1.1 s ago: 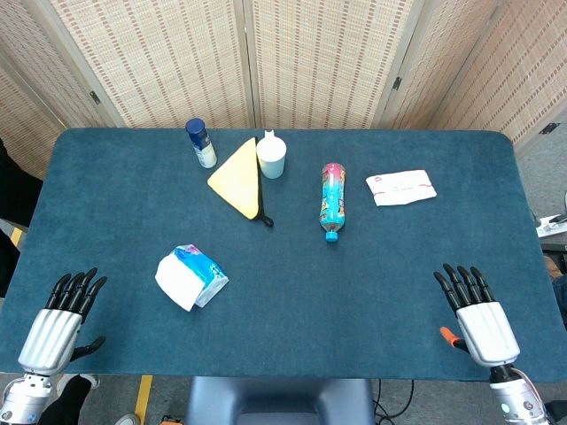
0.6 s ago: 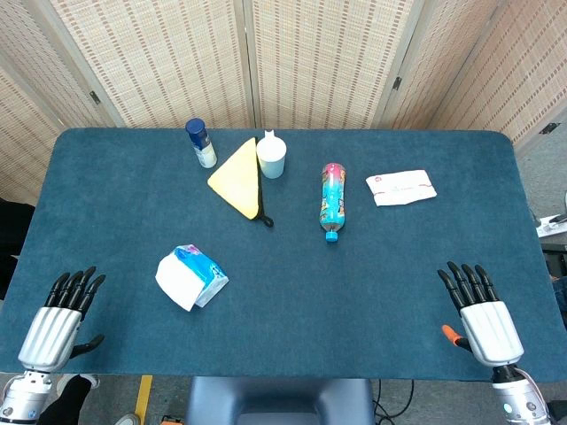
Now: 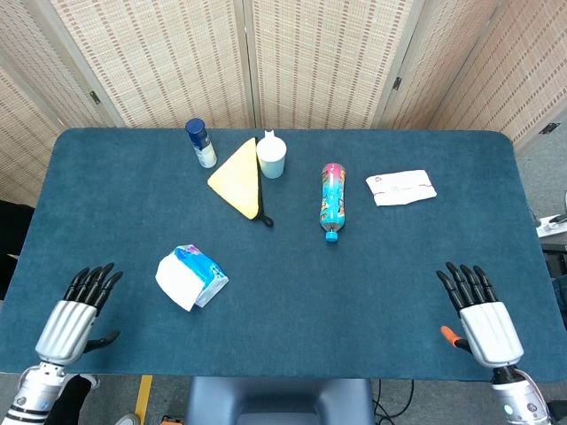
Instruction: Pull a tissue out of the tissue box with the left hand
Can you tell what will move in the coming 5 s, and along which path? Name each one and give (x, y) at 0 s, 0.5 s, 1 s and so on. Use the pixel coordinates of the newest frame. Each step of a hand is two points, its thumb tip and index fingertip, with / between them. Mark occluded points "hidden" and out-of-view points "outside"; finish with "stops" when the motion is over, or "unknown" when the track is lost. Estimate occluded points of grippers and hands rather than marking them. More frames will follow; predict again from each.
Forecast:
white tissue: (180, 282) (180, 282) (180, 282) (180, 282) (181, 282) (183, 282) (181, 281) (178, 273) (159, 273) (127, 293) (116, 303)
left robot hand: (119, 332)/(121, 273) (149, 319)/(156, 266) (167, 317)/(175, 266) (180, 316)/(189, 271) (185, 311)/(194, 279) (179, 302)/(188, 282) (179, 292)/(186, 286) (170, 280)/(178, 276) (131, 276)/(140, 276) (101, 291)/(109, 279) (107, 297)/(112, 267)

